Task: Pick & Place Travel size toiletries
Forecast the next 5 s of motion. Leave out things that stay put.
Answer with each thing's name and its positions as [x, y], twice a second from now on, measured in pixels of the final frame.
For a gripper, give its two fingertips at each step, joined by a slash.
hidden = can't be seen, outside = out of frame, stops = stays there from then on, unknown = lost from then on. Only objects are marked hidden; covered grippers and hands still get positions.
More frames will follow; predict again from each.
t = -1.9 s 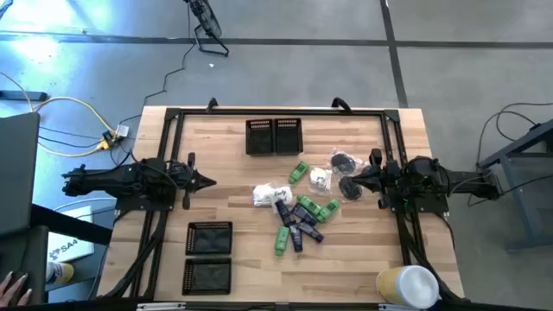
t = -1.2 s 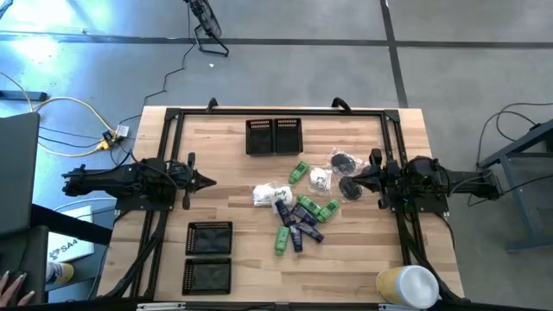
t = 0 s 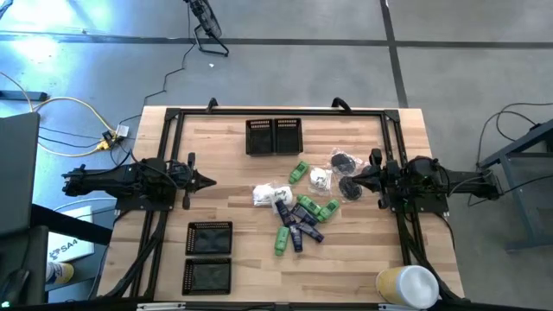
robot's right gripper: [351, 180]/[351, 179] [351, 180]/[351, 179] [352, 180]/[351, 179] [352, 179]/[351, 179] [351, 180]/[351, 179] [351, 178]/[351, 178] [352, 180]/[351, 179] [352, 179]/[351, 179] [351, 179]/[351, 179] [350, 167]/[350, 167] [343, 158]/[343, 158]

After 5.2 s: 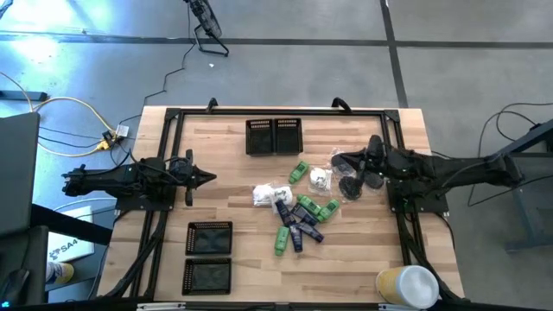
robot's right gripper: [340, 155]/[340, 155] [331, 156]/[331, 155] [339, 164]/[339, 164] [328, 157]/[328, 157] [327, 161]/[335, 156] [328, 159]/[339, 156] [338, 162]/[350, 160] [346, 172]/[358, 171] [341, 171]/[353, 170] [352, 176]/[364, 173] [346, 199]/[357, 196]

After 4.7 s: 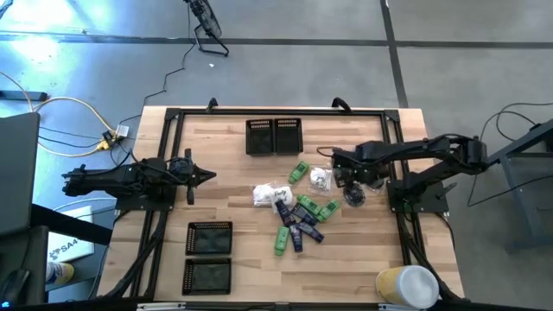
black round sponge in clear wrapper: [354, 194] [352, 193] [350, 191] [344, 189] [337, 186] [336, 186] [334, 187] [329, 188] [327, 189] [327, 185] [328, 184]
robot's right gripper: [352, 186]/[364, 183] [345, 200]/[354, 197] [351, 191]/[352, 191] [337, 190]/[337, 190] [340, 177]/[340, 177] [343, 176]/[352, 174] [340, 182]/[348, 181] [333, 184]/[337, 183] [334, 183]/[334, 183] [332, 176]/[332, 176] [331, 171]/[331, 171]

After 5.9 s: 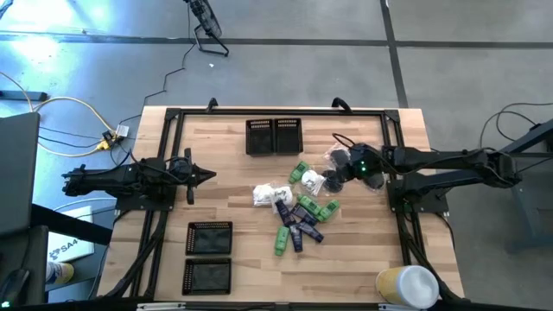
black round sponge in clear wrapper: [332, 181] [332, 181] [332, 181] [332, 181] [329, 181] [324, 179] [320, 171] [318, 159] [312, 146] [294, 136] [290, 134]
robot's right gripper: [339, 173]/[342, 172] [340, 175]/[349, 173] [343, 177]/[352, 176] [341, 182]/[349, 182] [335, 183]/[343, 184] [327, 183]/[332, 183] [330, 181]/[331, 181] [327, 171]/[327, 171] [323, 146]/[323, 146] [302, 135]/[302, 135] [298, 138]/[298, 138]

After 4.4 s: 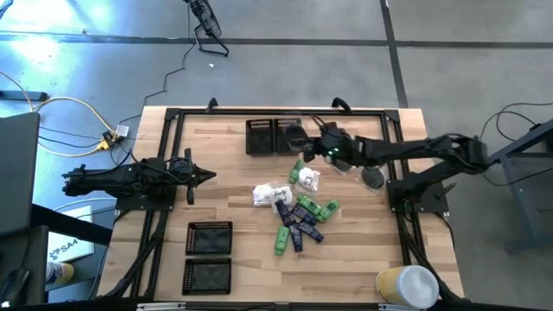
robot's right gripper: [306, 138]/[306, 138] [298, 137]/[299, 137] [298, 138]/[300, 137] [295, 130]/[301, 127] [292, 157]/[295, 153] [292, 183]/[294, 178] [284, 185]/[285, 180] [289, 188]/[290, 186] [290, 199]/[291, 196] [291, 197]/[297, 189] [294, 195]/[299, 189]

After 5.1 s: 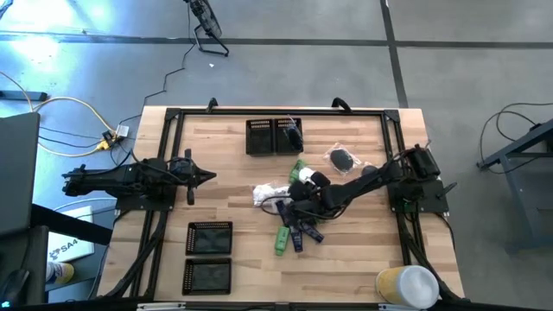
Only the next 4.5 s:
robot's right gripper: [294, 192]/[299, 187] [296, 186]/[300, 181] [296, 183]/[300, 178] [298, 182]/[298, 182] [298, 185]/[298, 184] [299, 192]/[302, 185] [296, 189]/[300, 182] [301, 184]/[305, 179] [304, 180]/[304, 180] [302, 170]/[302, 170]

